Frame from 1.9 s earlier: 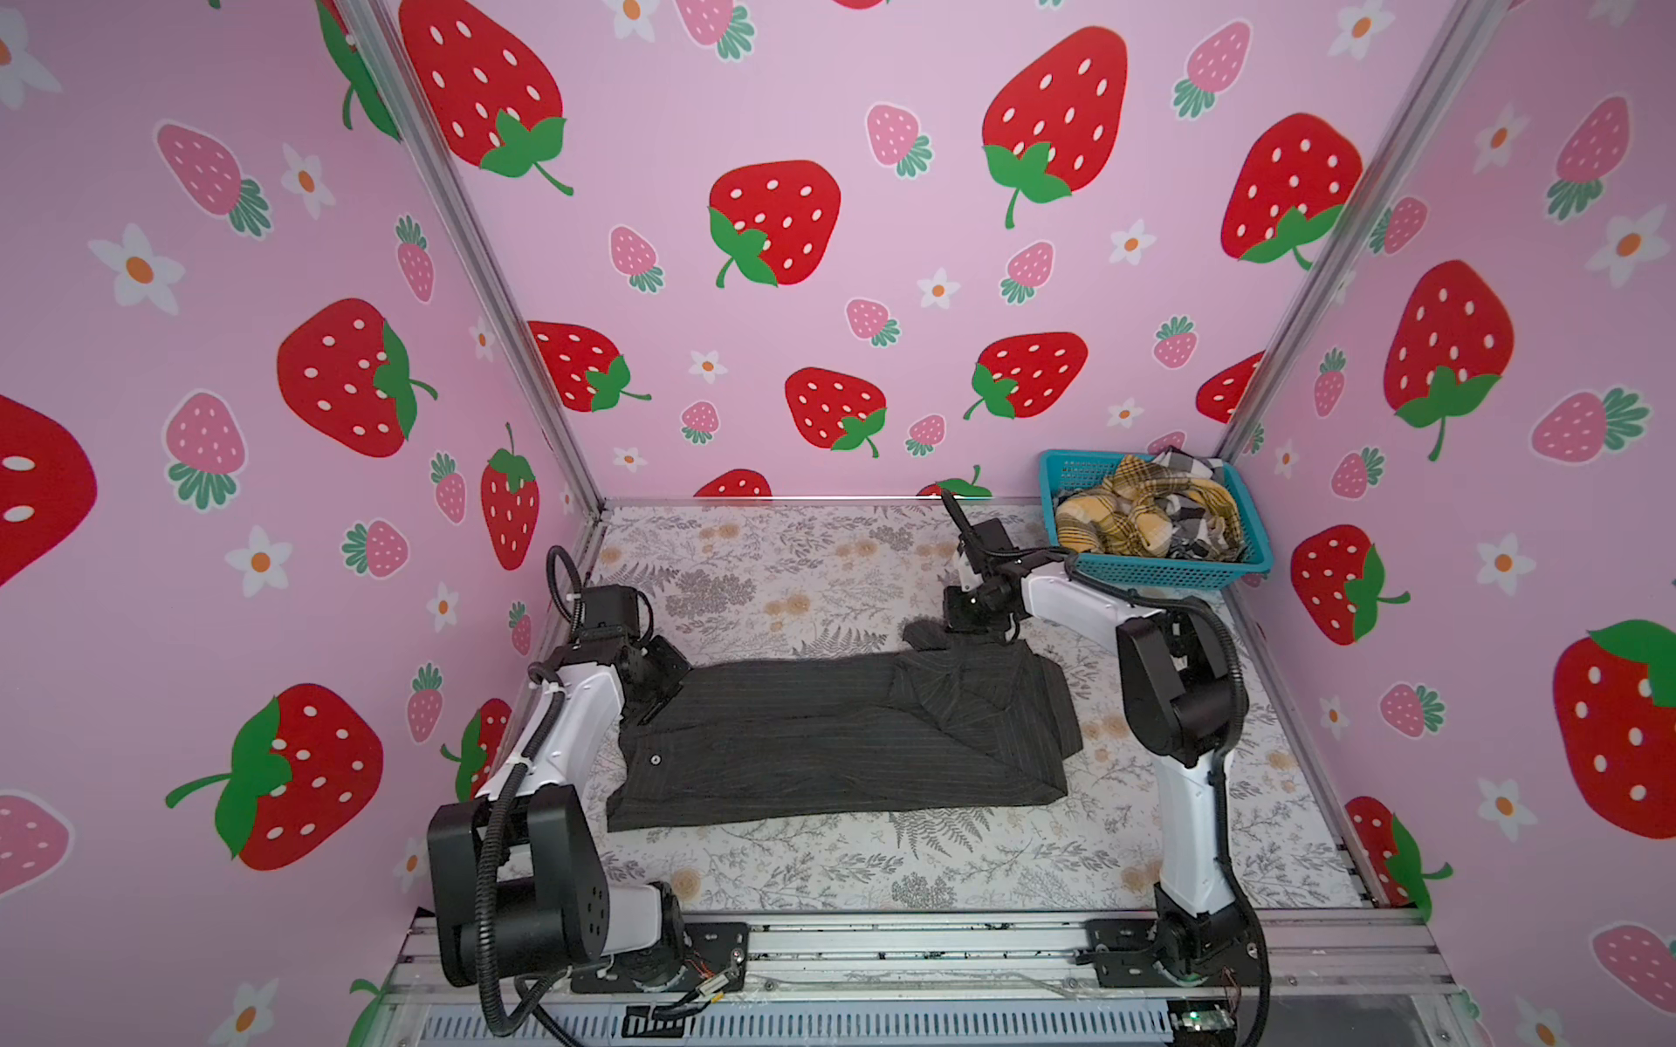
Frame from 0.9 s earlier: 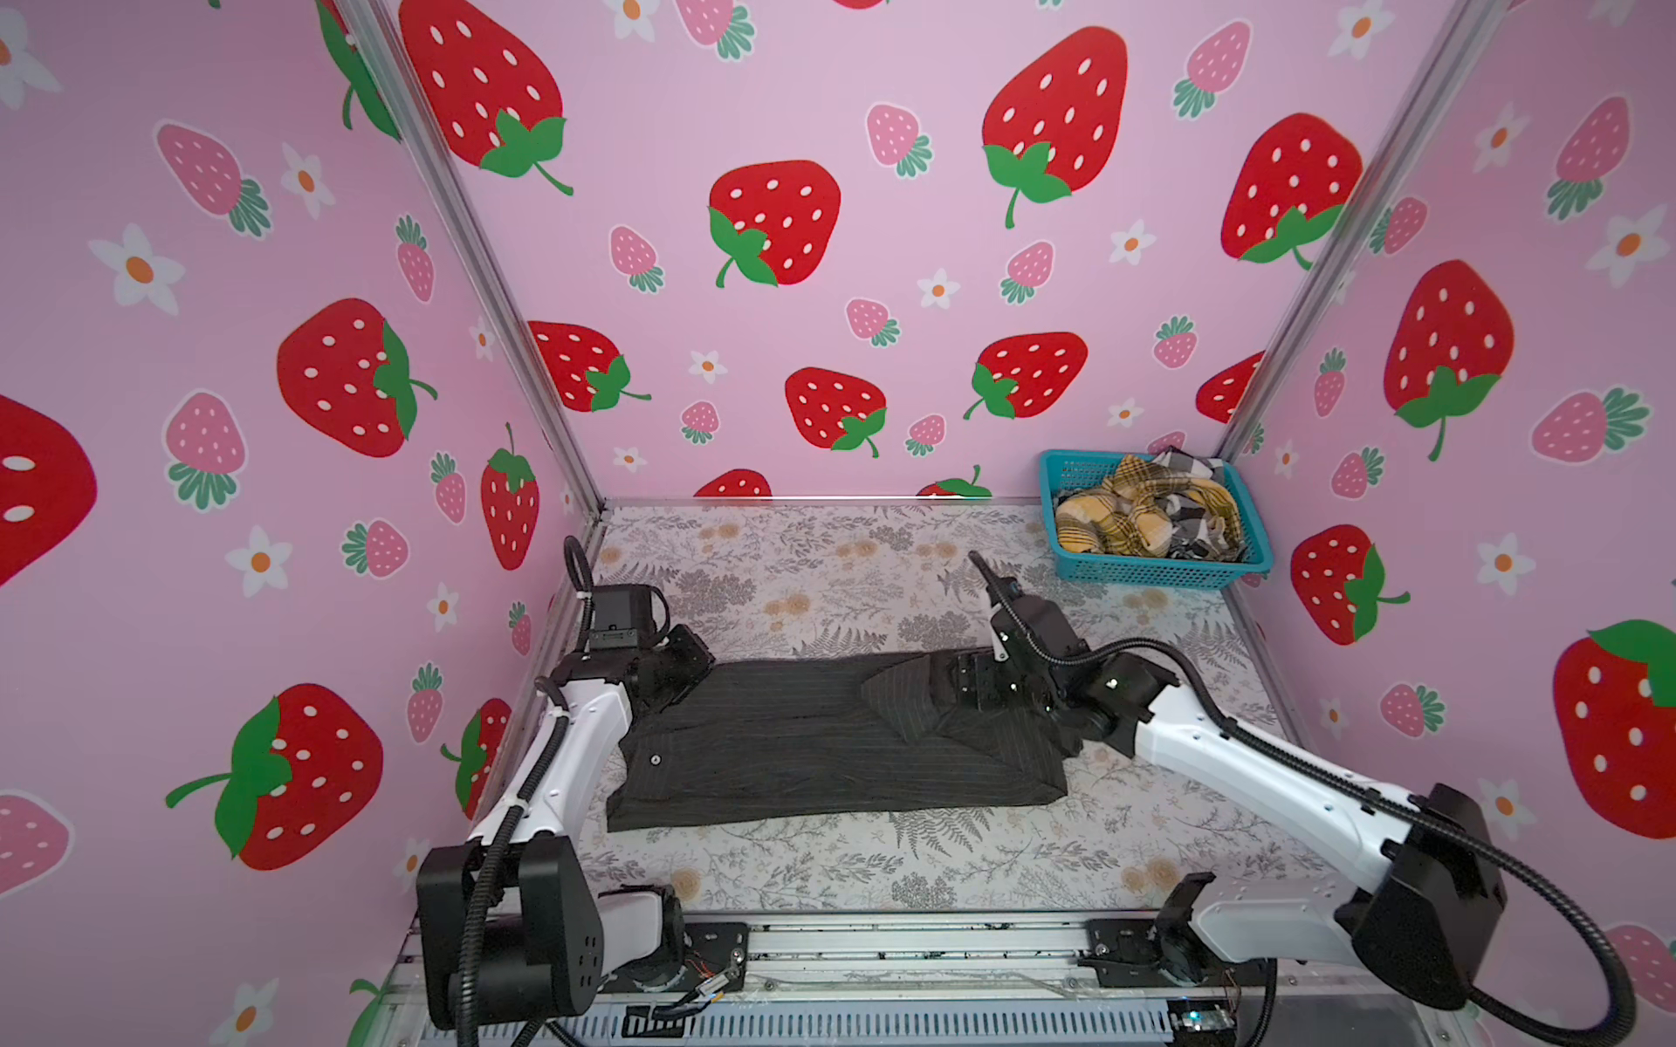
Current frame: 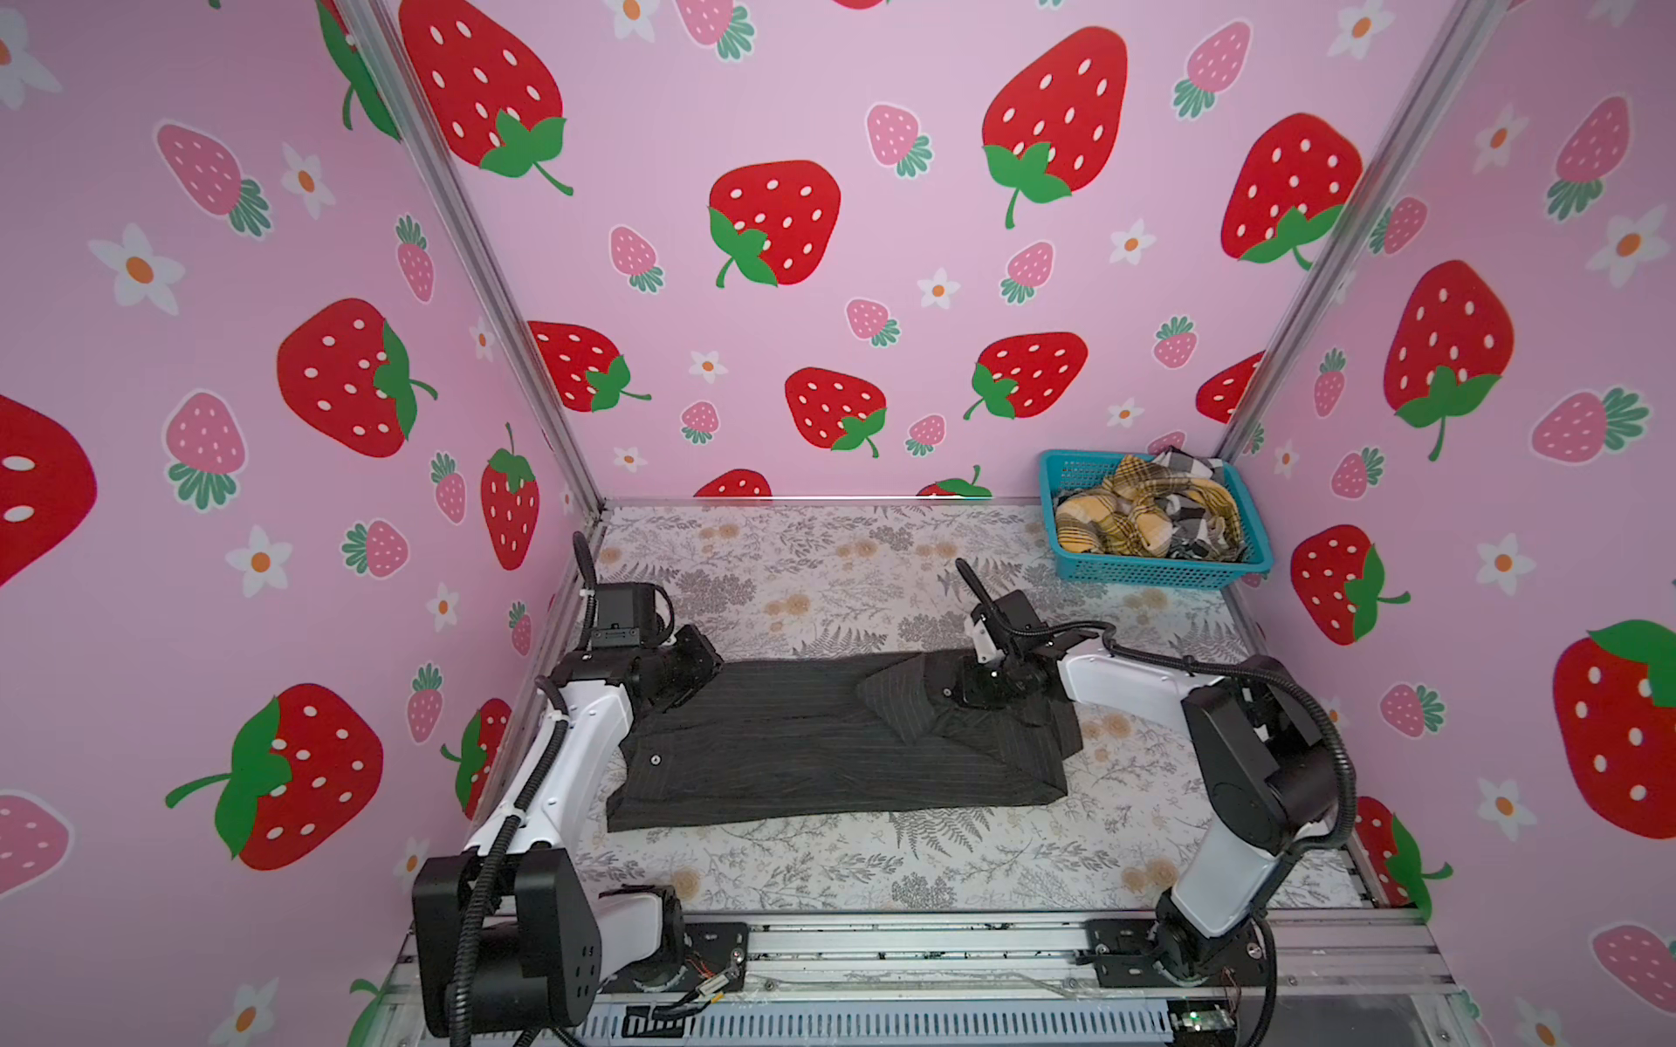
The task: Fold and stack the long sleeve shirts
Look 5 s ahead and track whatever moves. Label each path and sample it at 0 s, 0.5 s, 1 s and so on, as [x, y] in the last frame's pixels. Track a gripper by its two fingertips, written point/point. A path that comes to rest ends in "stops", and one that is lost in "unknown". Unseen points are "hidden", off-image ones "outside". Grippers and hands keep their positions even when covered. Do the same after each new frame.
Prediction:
left gripper: [717, 665]/[691, 694] [717, 660]/[691, 688] [720, 657]/[697, 686] [727, 678]/[704, 710] [763, 744]/[741, 762] [811, 795]/[791, 796] [840, 780]/[820, 783] [828, 759]/[812, 764] [815, 777]/[801, 786] [802, 793]/[789, 807] [773, 793]/[757, 815]
right gripper: [948, 688]/[959, 701] [953, 623]/[959, 639] [917, 631]/[924, 647] [844, 694]/[856, 717] [896, 705]/[907, 734] [954, 649]/[960, 677] [967, 655]/[976, 679] [979, 675]/[993, 694] [919, 689]/[934, 710] [865, 699]/[883, 723] [920, 666]/[932, 689]

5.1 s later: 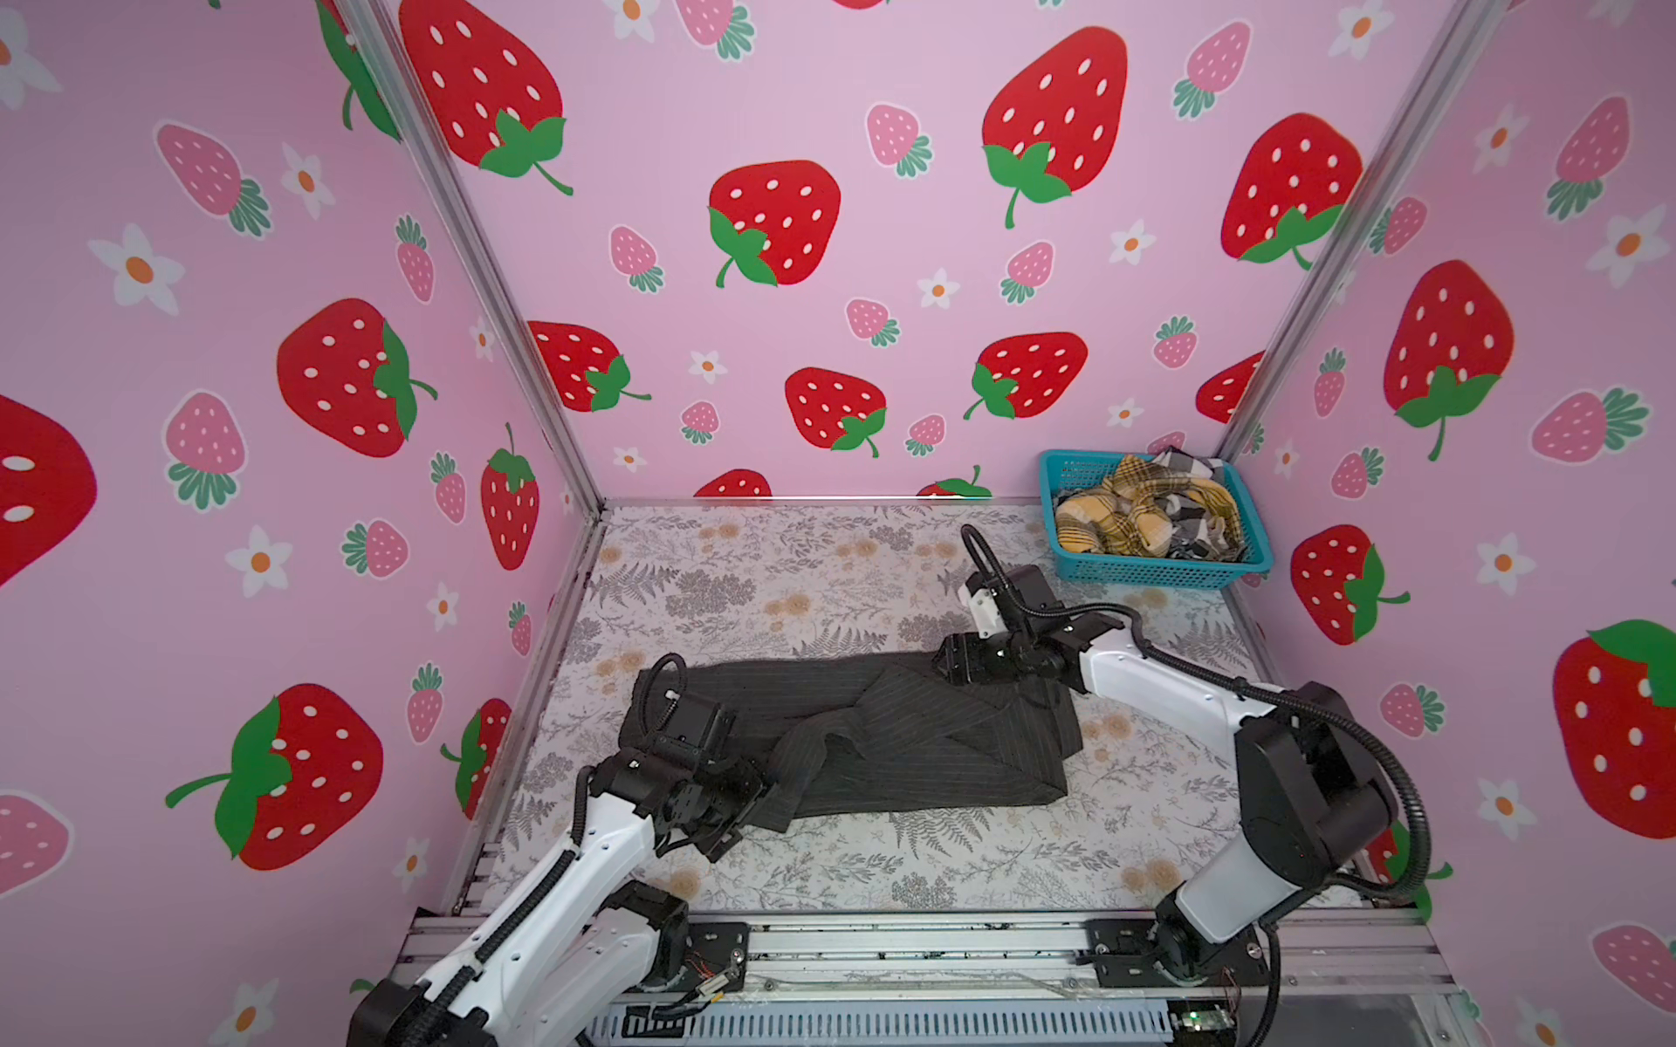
left gripper: [765, 793]/[749, 817] [768, 777]/[751, 801] [753, 732]/[736, 753] [724, 660]/[710, 678] [709, 645]/[696, 663] [698, 650]/[685, 669] [685, 660]/[669, 679] [672, 674]/[649, 694] [665, 689]/[640, 714] [659, 694]/[638, 721] [652, 686]/[632, 715]
right gripper: [935, 657]/[945, 681] [947, 675]/[960, 698] [960, 685]/[975, 705] [972, 663]/[986, 683] [996, 654]/[1008, 675] [1010, 675]/[1023, 694] [1003, 678]/[1017, 696] [989, 657]/[1004, 677] [960, 653]/[973, 674] [941, 675]/[954, 695] [949, 675]/[962, 694]

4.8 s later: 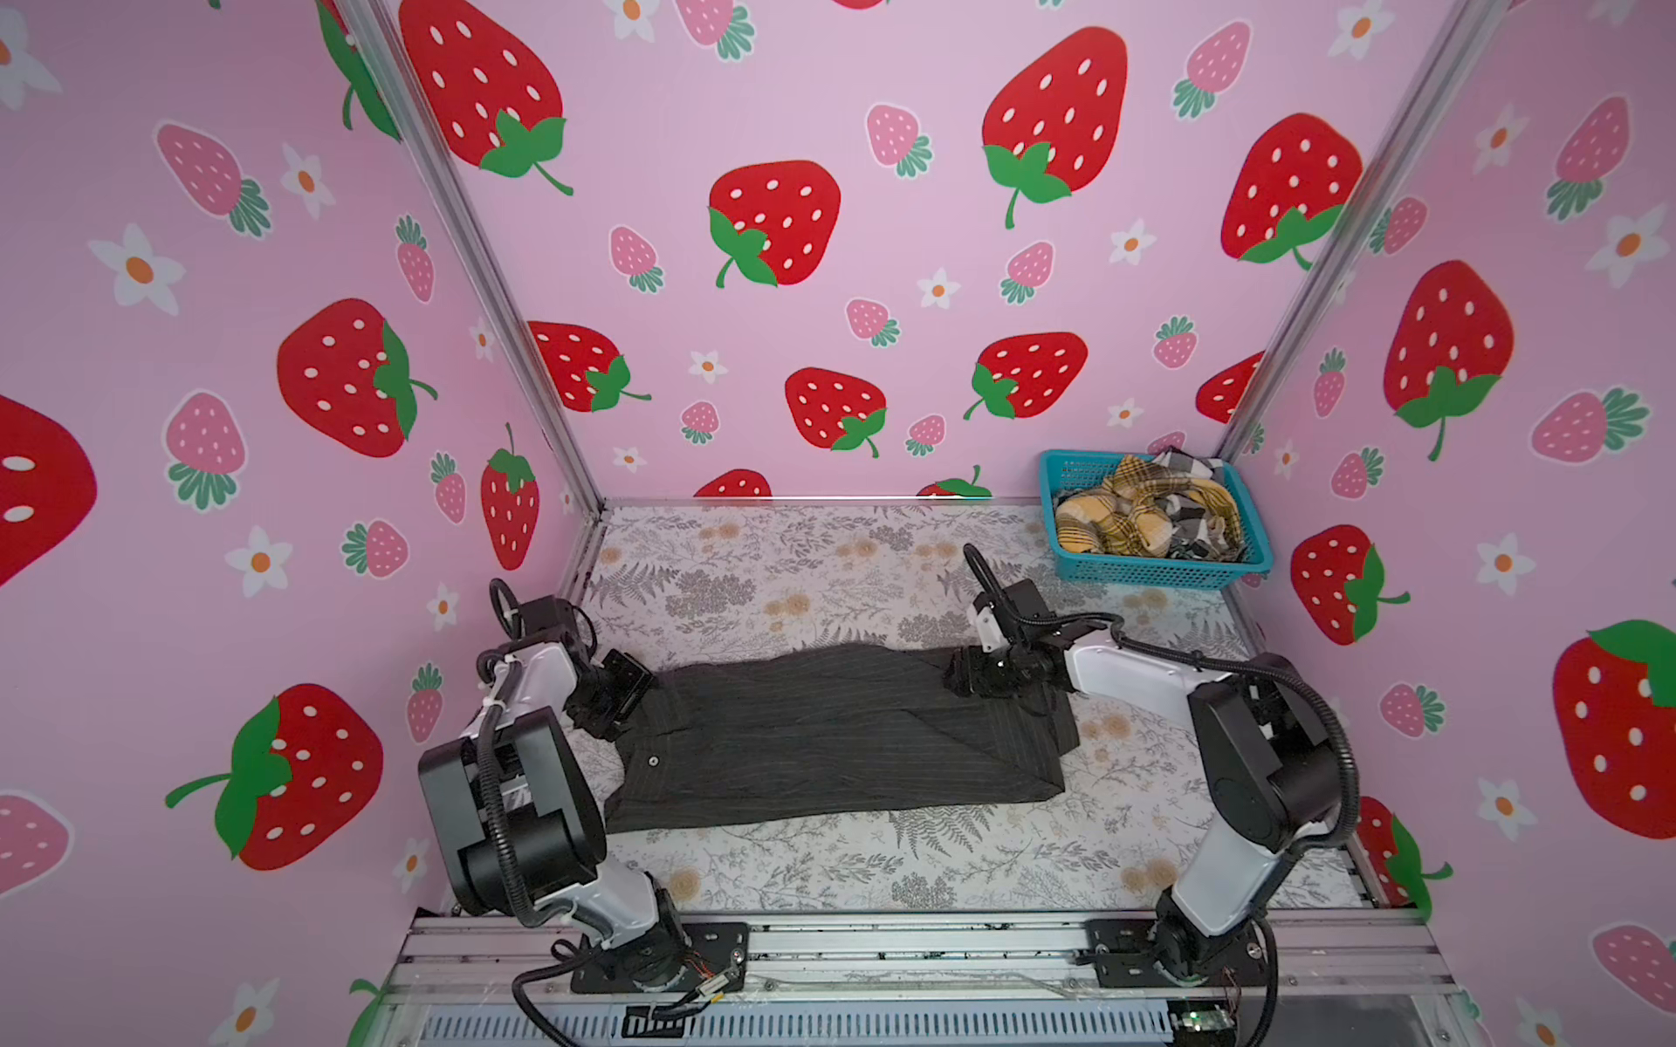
dark grey pinstriped shirt: [838, 733] [838, 733] [838, 733] [838, 733] [841, 736] [841, 736] [836, 730] [823, 701] [846, 681] stops
left gripper: [652, 688]/[631, 717] [652, 683]/[634, 712] [652, 683]/[636, 709] [636, 647]/[621, 670] [636, 667]/[618, 696] [631, 673]/[602, 707] [702, 685]/[676, 708] [720, 709]/[697, 732] [792, 740]/[773, 758] [797, 735]/[778, 751] [807, 742]/[787, 758]
right gripper: [945, 675]/[959, 694] [953, 675]/[966, 694] [953, 675]/[966, 694] [959, 675]/[972, 691] [959, 675]/[972, 691] [945, 647]/[956, 670] [929, 716]/[942, 741] [918, 661]/[930, 680] [912, 591]/[919, 613] [852, 638]/[863, 658] [843, 665]/[856, 682]

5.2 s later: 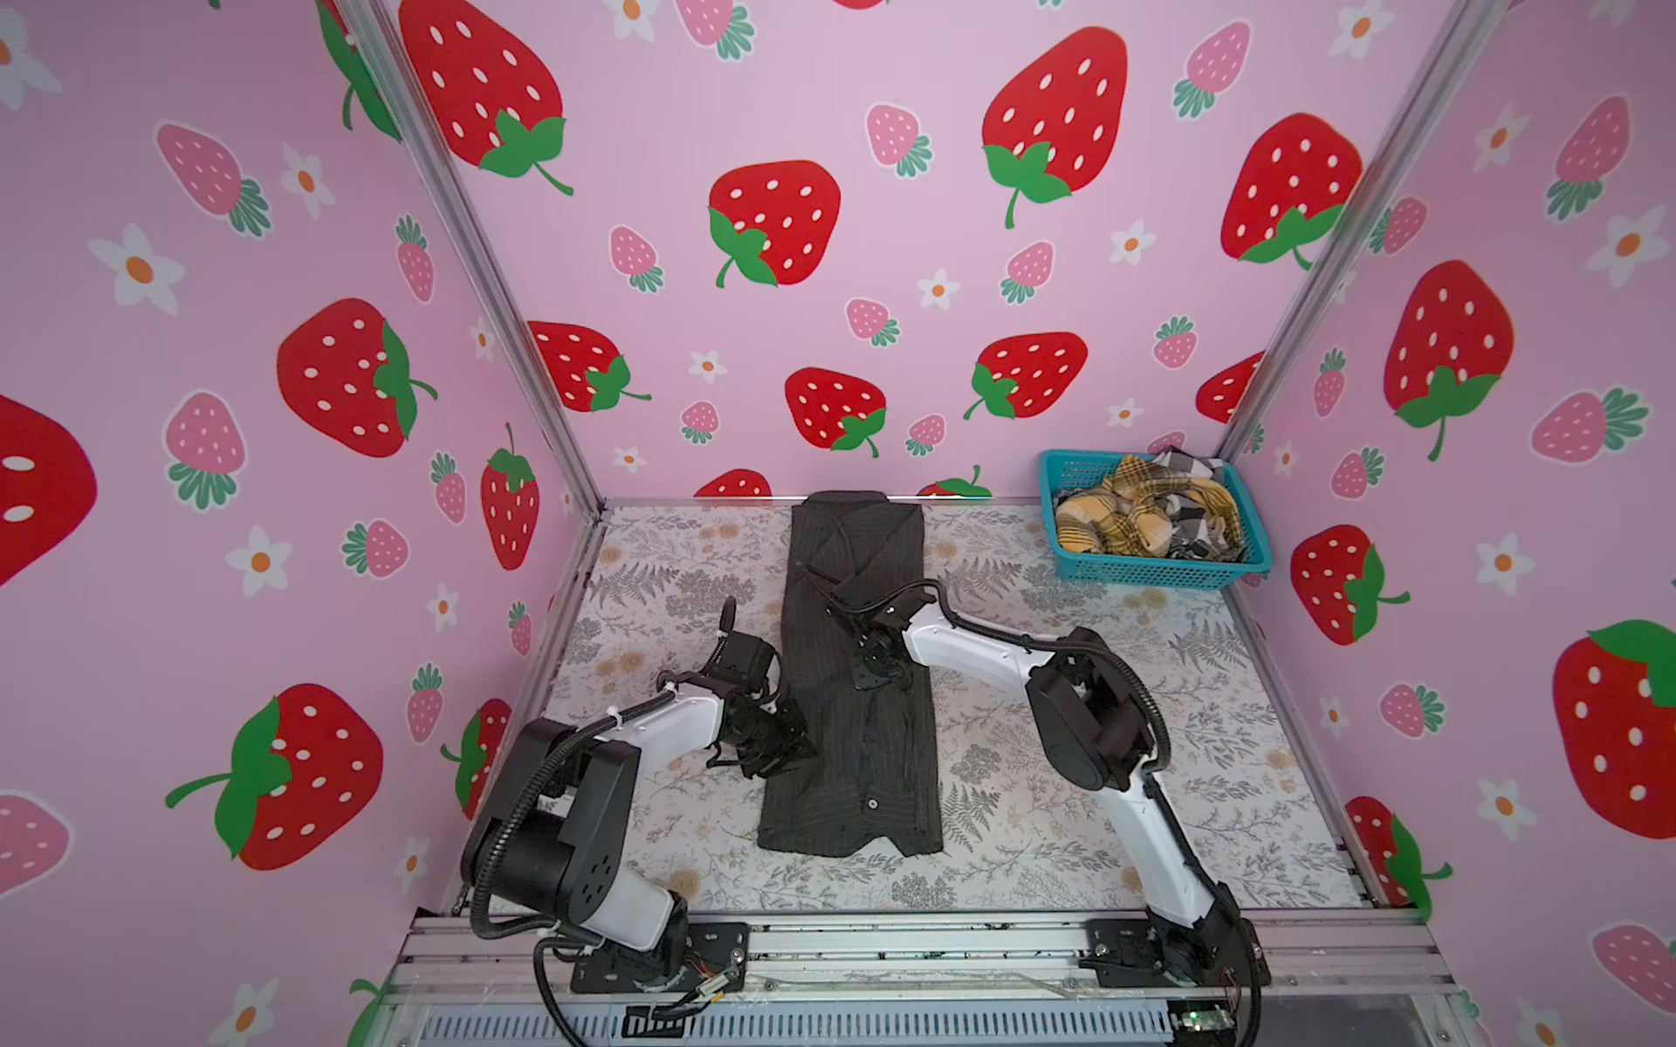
left gripper: [812, 749]/[791, 764] [791, 694]/[772, 720] [767, 783]/[744, 814] [773, 786]/[750, 817] [780, 790]/[758, 821] [783, 794]/[760, 827] [777, 796]/[749, 833] [784, 790]/[757, 827] stops
right gripper: [854, 670]/[867, 686] [877, 657]/[888, 675] [945, 793]/[953, 819] [936, 793]/[945, 817] [934, 796]/[944, 817] [932, 794]/[942, 812] [923, 780]/[934, 801] [907, 789]/[919, 807] stops

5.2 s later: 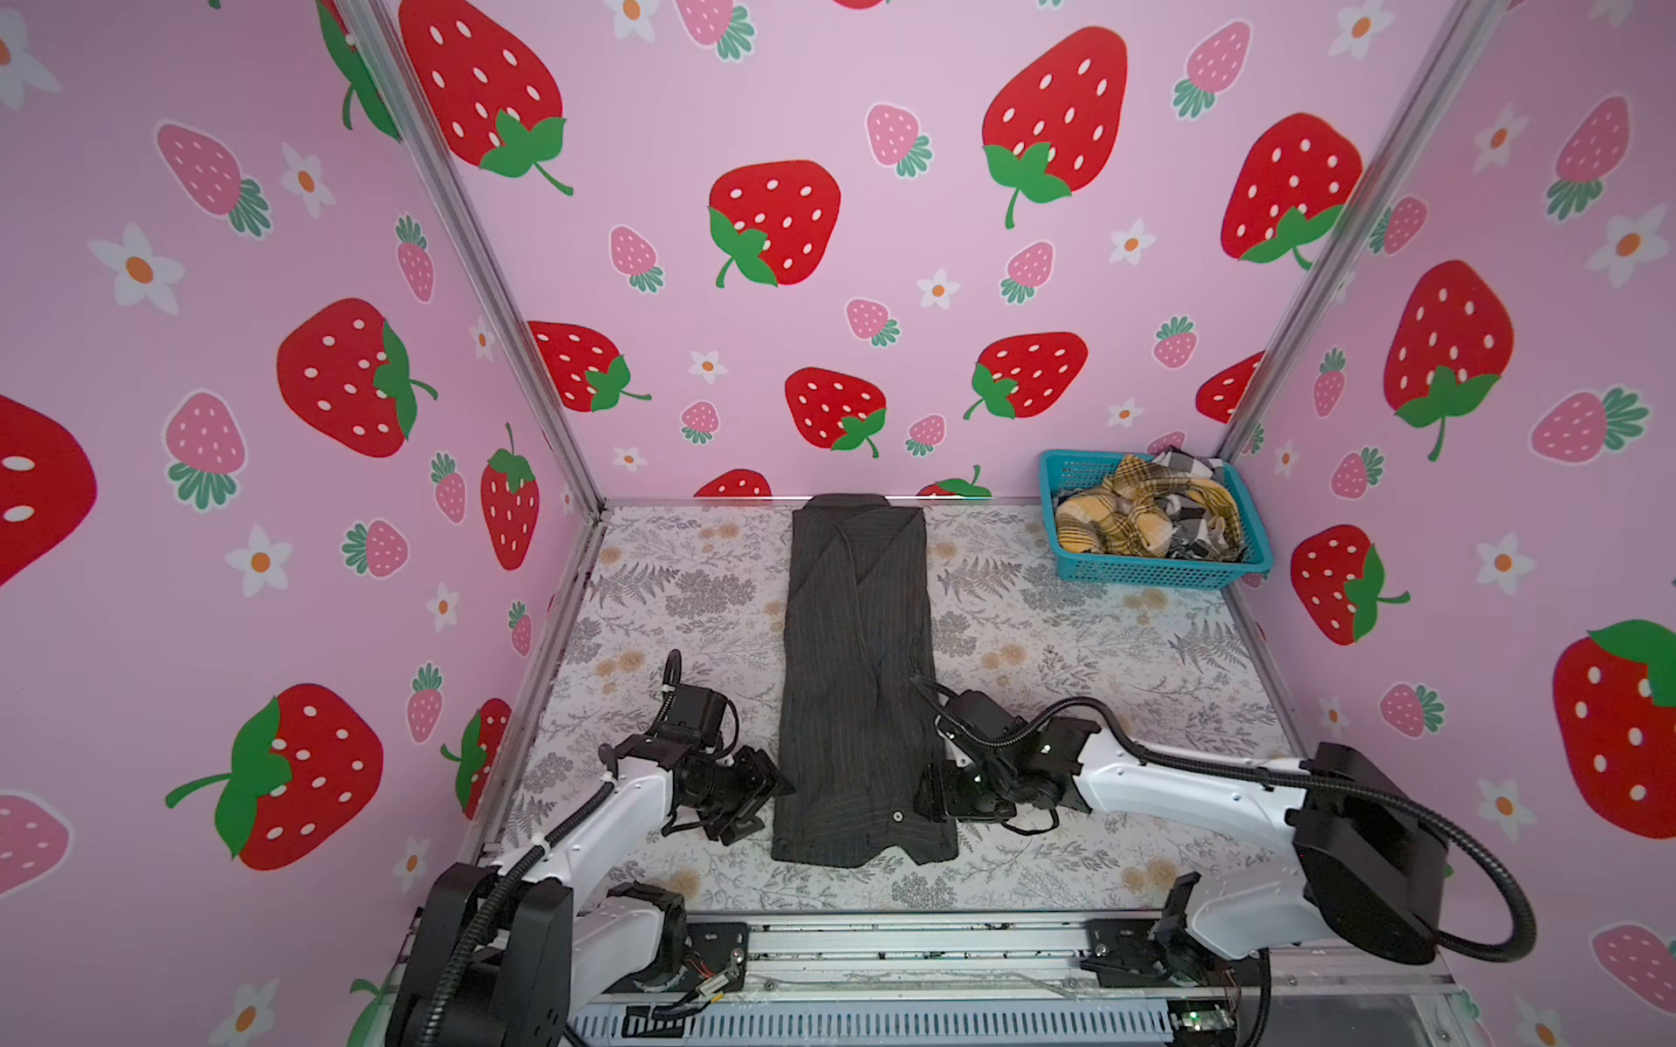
dark grey pinstriped shirt: [862, 686] [862, 686] [862, 688] [862, 693] [862, 694] [862, 692] [862, 628] [862, 597] stops
left gripper: [791, 785]/[762, 825] [798, 788]/[772, 825] [792, 814]/[775, 833] [789, 826]/[775, 839] [788, 827]/[775, 840] [792, 806]/[779, 819] [795, 666]/[784, 679] [786, 558]/[778, 587] [802, 584]/[788, 610] [823, 606]/[808, 627] [810, 607]/[797, 626]
right gripper: [917, 796]/[927, 817] [912, 803]/[925, 822] [922, 812]/[933, 826] [933, 818]/[941, 831] [935, 819]/[943, 832] [937, 794]/[945, 807] [924, 655]/[934, 666] [919, 555]/[930, 575] [895, 585]/[905, 604] [888, 618]/[901, 634] [895, 620]/[908, 636]

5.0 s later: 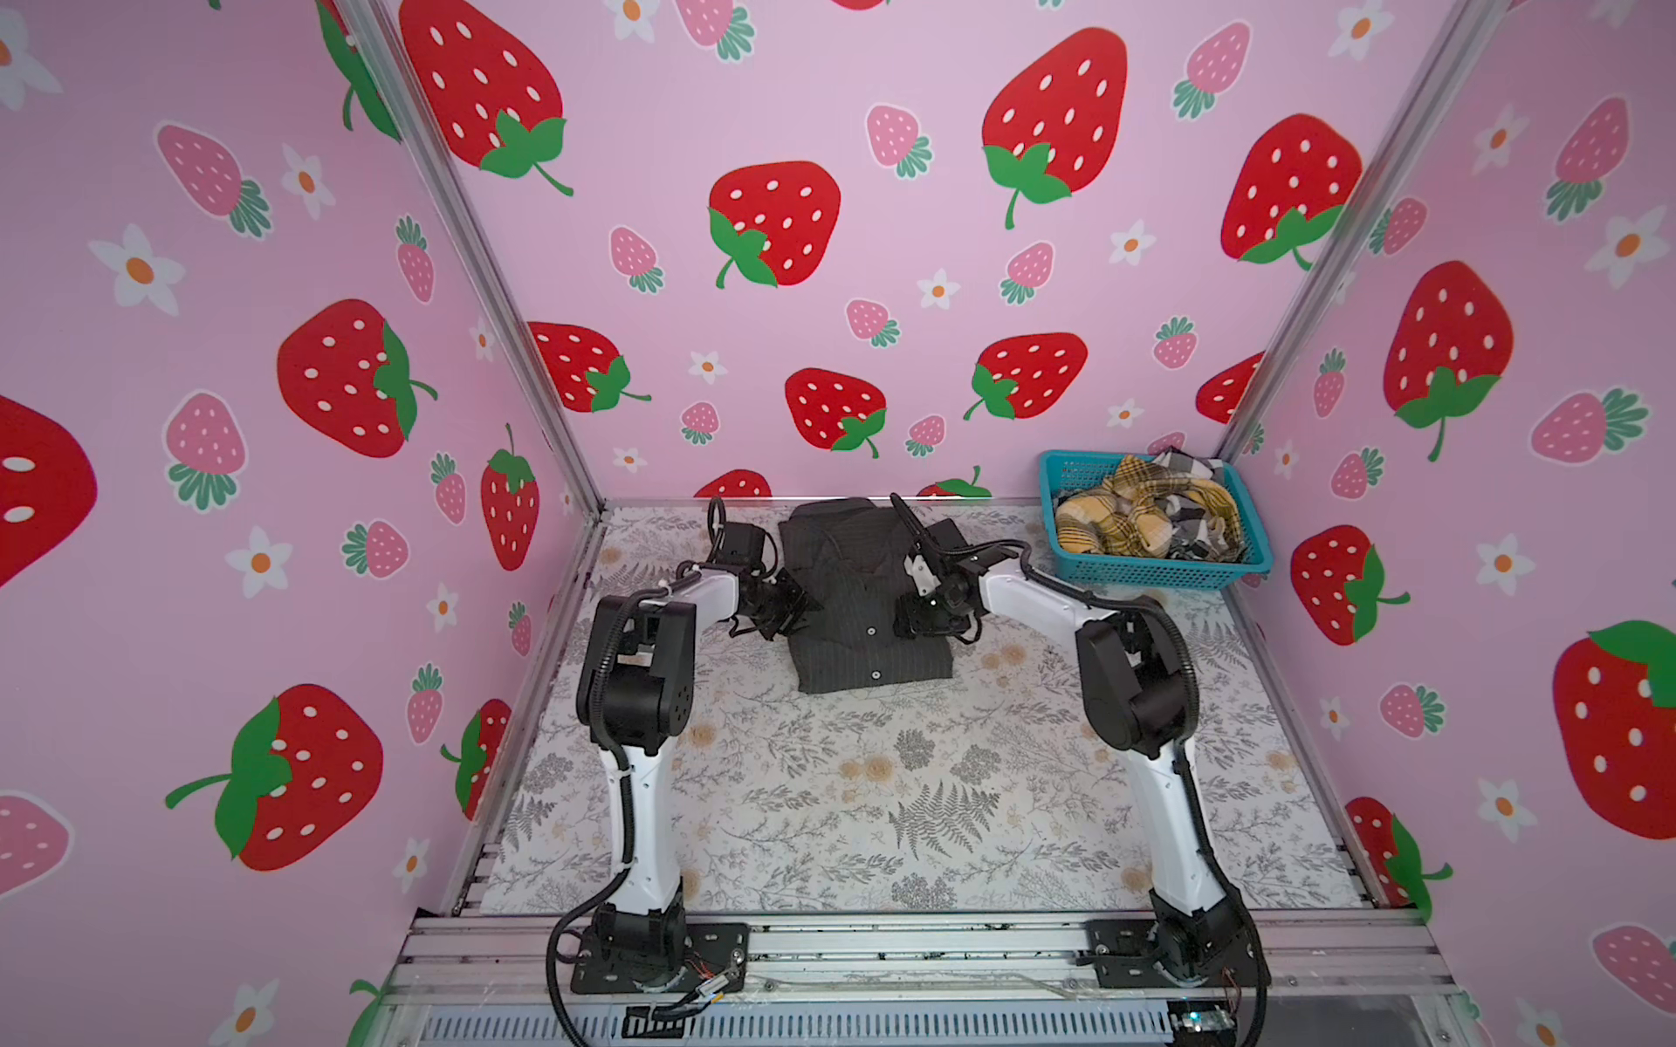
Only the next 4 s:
dark grey pinstriped shirt: [864, 597] [841, 704] [841, 706] [839, 709] [833, 720] [833, 720] [844, 716] [898, 697] [909, 694]
left gripper: [809, 607]/[796, 626] [786, 701]/[767, 720] [786, 748]/[767, 767] [781, 777]/[763, 794] [774, 753]/[753, 776] [766, 706]/[748, 729] [772, 698]/[754, 716] [820, 668]/[804, 687] [808, 718]/[781, 745]
right gripper: [896, 620]/[909, 636] [885, 715]/[898, 733] [855, 677]/[868, 694] [842, 655]/[855, 672] [855, 653]/[866, 674] [878, 726]/[891, 744] [880, 737]/[896, 755] [935, 721]/[948, 737] [962, 713]/[971, 740]

